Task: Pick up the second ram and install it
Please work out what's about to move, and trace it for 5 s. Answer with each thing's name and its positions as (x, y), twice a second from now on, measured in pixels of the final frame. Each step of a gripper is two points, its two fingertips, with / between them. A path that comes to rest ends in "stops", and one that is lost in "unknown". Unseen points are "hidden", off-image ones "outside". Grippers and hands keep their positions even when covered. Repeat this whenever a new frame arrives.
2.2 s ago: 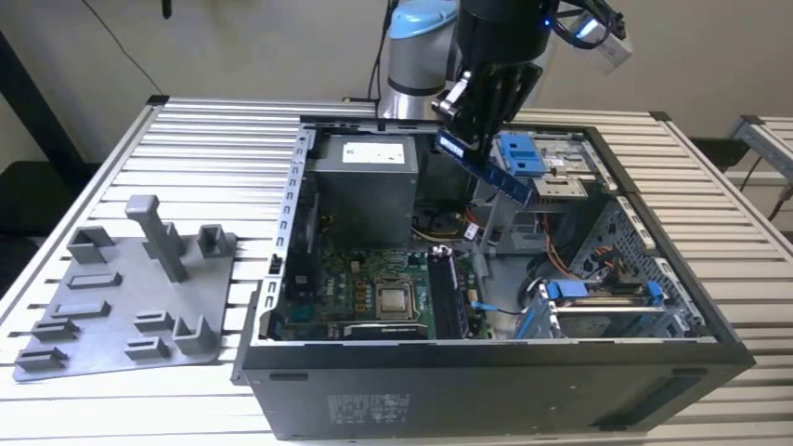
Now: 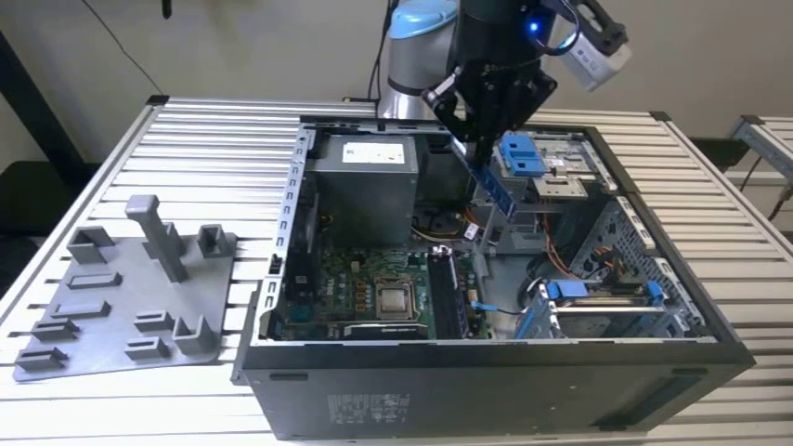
blue RAM stick: (482, 176) (481, 177) (480, 179) (478, 180) (477, 181) (475, 182) (474, 183) (472, 185) (470, 190) (469, 196) (468, 201)
gripper: (478, 161)/(474, 162) (478, 162)/(474, 162) (477, 162)/(474, 163) (476, 163)/(472, 164) (474, 164)/(471, 164) (474, 165)/(471, 165) (474, 165)/(470, 165) (473, 167)/(469, 167) (469, 171)/(465, 171) (467, 178)/(464, 178) (467, 180)/(463, 180)

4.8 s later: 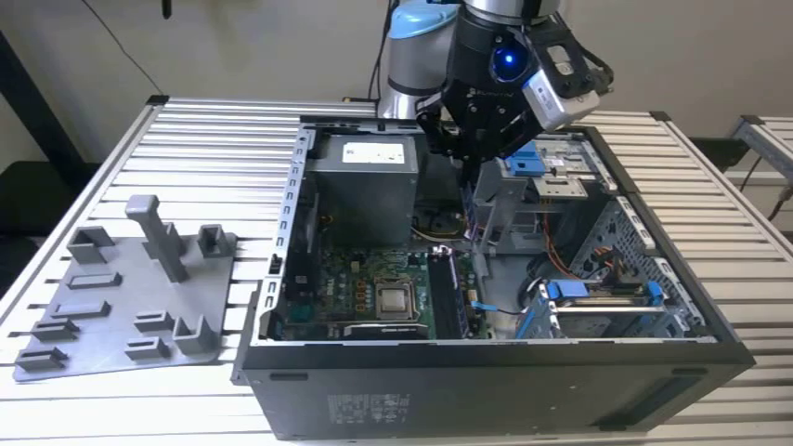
blue RAM stick: (468, 199) (468, 203) (467, 206) (466, 212) (464, 218) (462, 224) (460, 230) (459, 237) (457, 242) (454, 247) (453, 252)
gripper: (467, 180)/(463, 180) (467, 181)/(463, 180) (467, 184)/(463, 184) (466, 191)/(462, 191) (464, 198)/(460, 198) (463, 204)/(459, 204) (461, 209)/(457, 209) (459, 215)/(455, 215) (456, 220)/(453, 220) (454, 226)/(451, 226) (453, 231)/(450, 231)

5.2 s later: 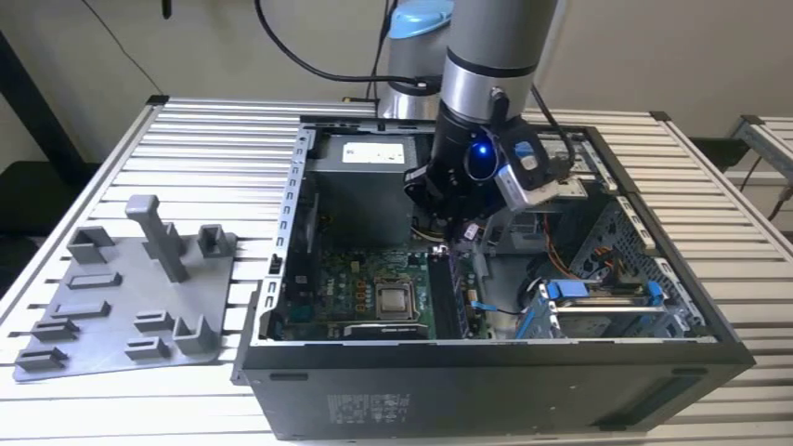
blue RAM stick: (452, 254) (451, 260) (451, 266) (450, 271) (448, 277) (446, 283) (445, 286) (445, 289) stops
gripper: (453, 233)/(450, 233) (452, 239)/(449, 239) (451, 246)/(448, 246) (450, 252)/(447, 252) (449, 259)/(446, 259) (448, 264)/(445, 264) (447, 268)/(443, 268) (446, 272)/(442, 272) stops

